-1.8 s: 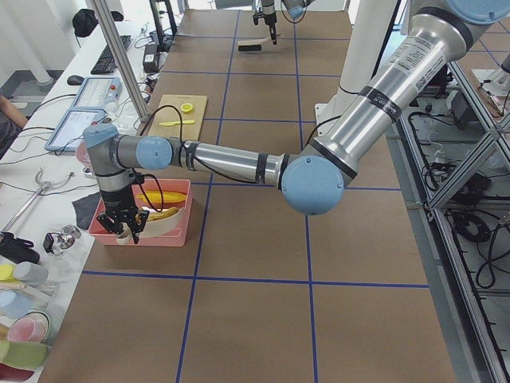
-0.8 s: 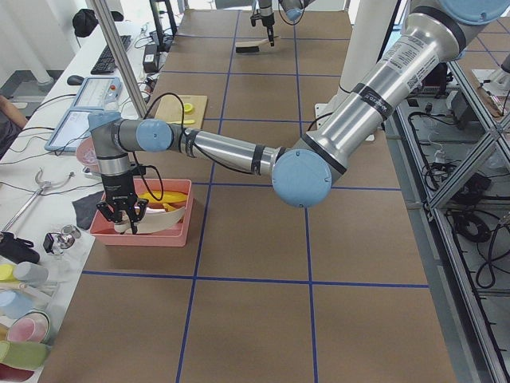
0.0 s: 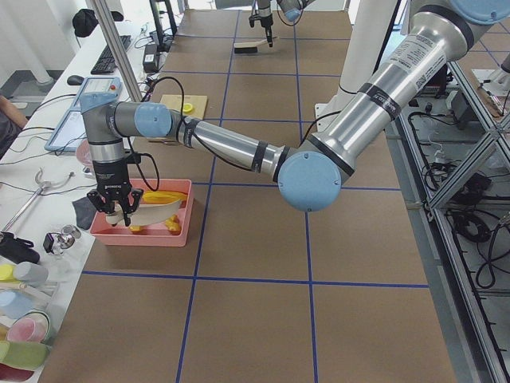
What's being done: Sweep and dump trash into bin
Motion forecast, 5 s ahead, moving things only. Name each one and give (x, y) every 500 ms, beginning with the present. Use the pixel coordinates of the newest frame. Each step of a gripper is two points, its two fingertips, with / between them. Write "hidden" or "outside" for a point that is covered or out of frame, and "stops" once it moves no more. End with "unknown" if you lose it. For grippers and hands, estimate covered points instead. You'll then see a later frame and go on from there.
beige dustpan: (148, 212) (152, 186) (158, 161) (180, 143) (202, 126) (218, 122) (233, 120) (246, 119) (253, 126) (259, 133) (263, 141)
robot's left gripper: (117, 227)/(128, 227) (120, 208)/(132, 208) (132, 184)/(143, 183) (161, 158)/(172, 157) (185, 150)/(194, 149) (212, 144)/(221, 143) (230, 138)/(238, 137) (243, 139)/(251, 139) (254, 148)/(262, 147) (260, 152)/(267, 152) (261, 164)/(269, 164)
robot's right gripper: (271, 48)/(271, 46) (270, 49)/(270, 47) (270, 49)/(270, 47) (270, 49)/(270, 47) (270, 49)/(270, 47) (270, 49)/(269, 42) (270, 49)/(269, 42) (265, 42)/(266, 36) (259, 30)/(261, 24) (261, 10)/(263, 3) (264, 5)/outside

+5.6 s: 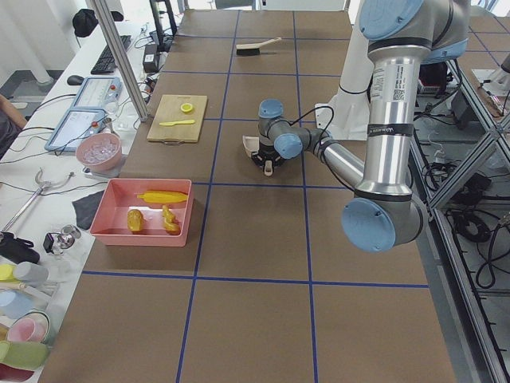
robot's left gripper: (264, 170)/(272, 171) (265, 171)/(272, 171) (264, 172)/(274, 172) (261, 171)/(279, 171) (261, 168)/(281, 168) (250, 164)/(272, 162) (223, 171)/(246, 163) (210, 209)/(229, 190) (213, 274)/(224, 244) (213, 310)/(221, 278) (209, 293)/(215, 263)

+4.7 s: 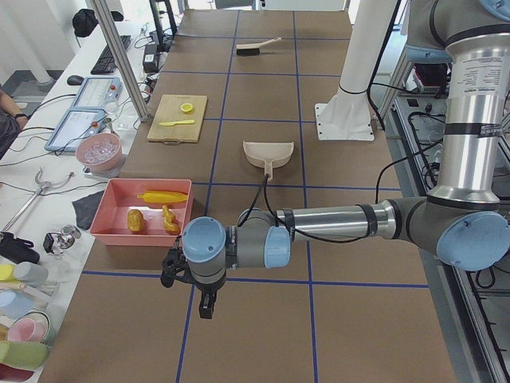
robot's left gripper: (210, 310)/(217, 278) (209, 287)/(215, 258) (215, 285)/(222, 256) (220, 284)/(228, 255) stops

